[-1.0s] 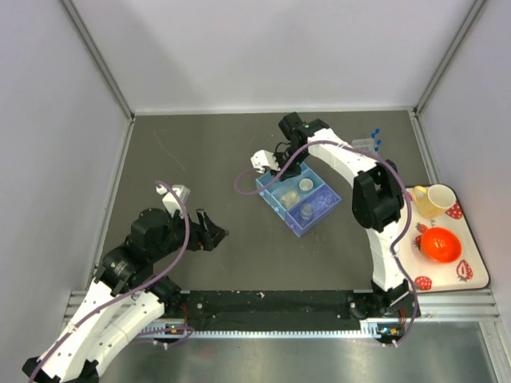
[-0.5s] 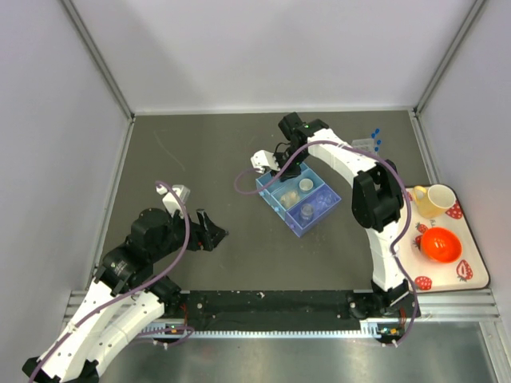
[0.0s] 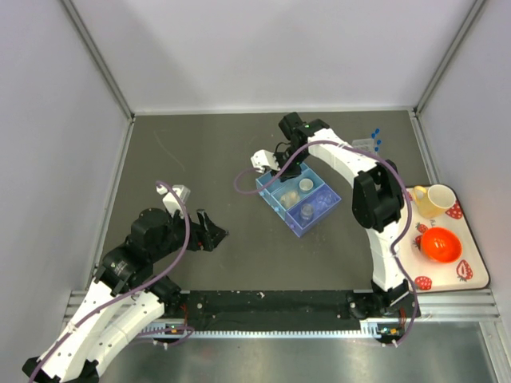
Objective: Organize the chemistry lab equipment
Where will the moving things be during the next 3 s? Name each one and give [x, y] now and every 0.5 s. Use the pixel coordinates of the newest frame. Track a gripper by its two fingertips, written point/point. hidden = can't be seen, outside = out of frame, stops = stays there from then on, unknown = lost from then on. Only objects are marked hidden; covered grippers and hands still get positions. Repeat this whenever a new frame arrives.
robot's left gripper: [206, 228]/[227, 231] [206, 226]/[228, 228] [205, 219]/[228, 221] [205, 217]/[228, 219] [206, 212]/[230, 215] [214, 196]/[238, 200] unknown
robot's right gripper: [281, 182]/[280, 178] [280, 170]/[279, 167] [284, 175]/[284, 170] [291, 188]/[295, 175] [294, 184]/[313, 162] [318, 176]/[346, 169] unknown

